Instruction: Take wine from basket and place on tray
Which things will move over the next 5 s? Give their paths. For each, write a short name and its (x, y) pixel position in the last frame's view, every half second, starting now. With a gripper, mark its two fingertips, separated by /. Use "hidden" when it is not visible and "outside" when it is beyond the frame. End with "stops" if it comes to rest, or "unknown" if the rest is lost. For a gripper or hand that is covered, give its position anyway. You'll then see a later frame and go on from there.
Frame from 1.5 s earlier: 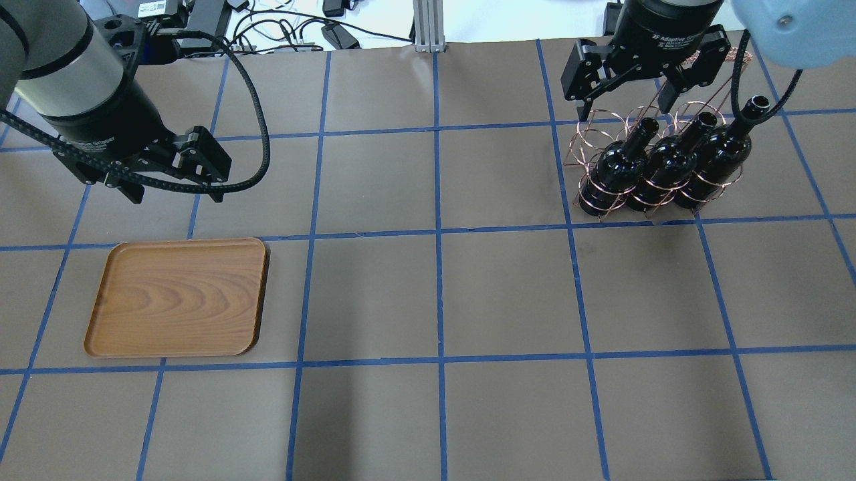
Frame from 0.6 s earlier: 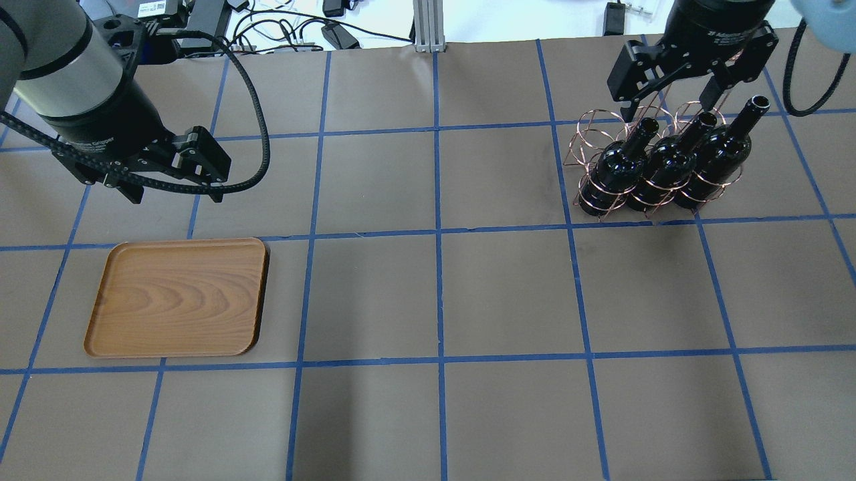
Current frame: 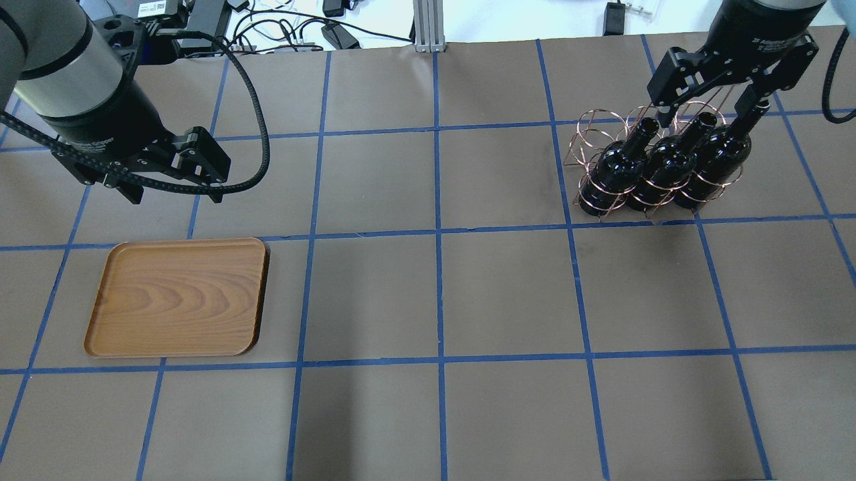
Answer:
dark wine bottle: (669, 164) (669, 164) (669, 164) (669, 164) (669, 164) (669, 164) (669, 164) (670, 161) (681, 141) (639, 153) (592, 168)
robot's right gripper: (666, 122)/(738, 114) (670, 133)/(738, 125) (666, 131)/(729, 120) (675, 134)/(735, 122) (672, 135)/(729, 126) (667, 138)/(716, 130) (672, 141)/(712, 134) (683, 142)/(704, 138) (701, 115)/(722, 111) (722, 77)/(748, 72) (659, 107)/(688, 104)

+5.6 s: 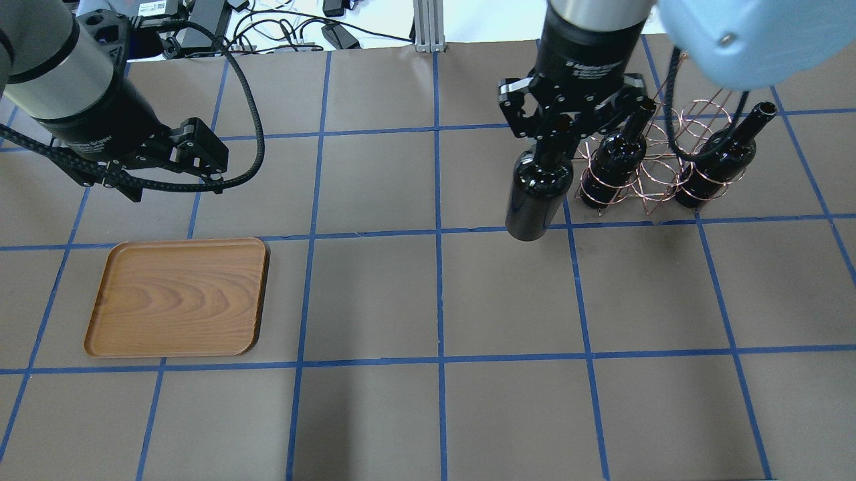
dark wine bottle: (539, 186) (485, 205) (431, 224) (403, 238) (401, 245) stops
robot's left gripper: (143, 194)/(218, 187) (141, 195)/(216, 188) (137, 196)/(212, 189) (115, 196)/(191, 189) (109, 197)/(185, 189) (109, 196)/(185, 188) (111, 198)/(186, 190) (108, 200)/(184, 196) (111, 189)/(186, 188) (136, 180)/(210, 175) (242, 170)/(311, 166)
robot's right gripper: (540, 154)/(568, 154) (459, 179)/(484, 180) (412, 197)/(436, 199) (380, 219)/(402, 222) (381, 232)/(402, 234) (383, 236)/(404, 238) (378, 235)/(411, 238) (364, 211)/(426, 217) (408, 160)/(475, 162) (479, 128)/(551, 121) (508, 128)/(582, 117)

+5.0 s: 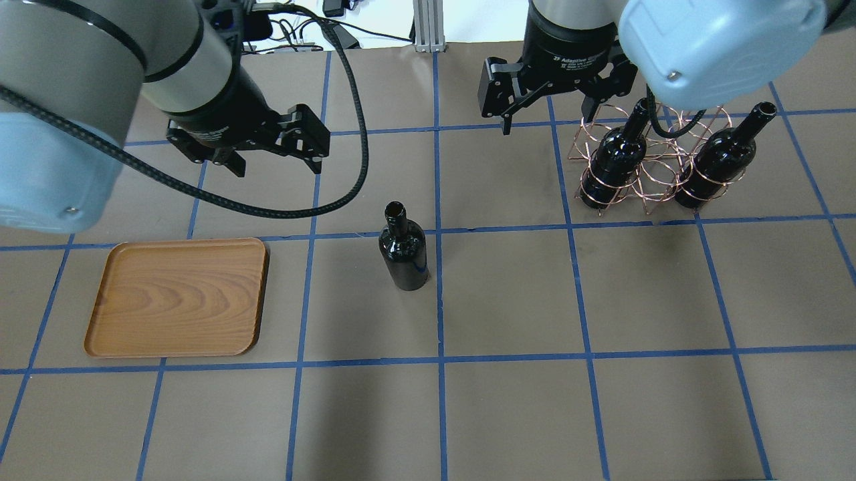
robot's left gripper: (244, 170)/(314, 166) (322, 175)/(386, 178) (352, 191)/(409, 194) (365, 202)/(415, 205) (373, 209)/(411, 211) (377, 213)/(407, 215) (386, 216)/(400, 217) (370, 209)/(416, 213) (374, 215)/(425, 219) (384, 220)/(418, 223) (385, 225)/(415, 228)
robot's right gripper: (508, 128)/(582, 117) (509, 130)/(583, 119) (511, 133)/(586, 121) (524, 129)/(599, 116) (581, 106)/(657, 92) (609, 98)/(685, 85) stops

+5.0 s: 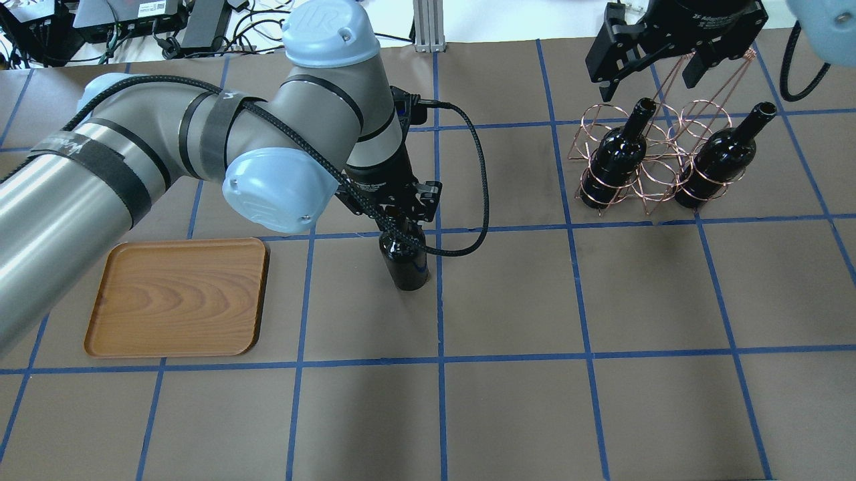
dark wine bottle: (404, 251) (405, 251) (396, 246) (338, 217) (243, 216) (166, 243) (138, 263) (139, 267) stops
robot's left gripper: (385, 225)/(415, 228) (385, 227)/(416, 230) (388, 228)/(408, 231) (319, 187)/(341, 190) (178, 166)/(200, 168) (102, 211)/(122, 213) (89, 231)/(108, 233) (90, 234)/(109, 235) (55, 220)/(112, 221) (37, 187)/(107, 182) (128, 163)/(199, 161)

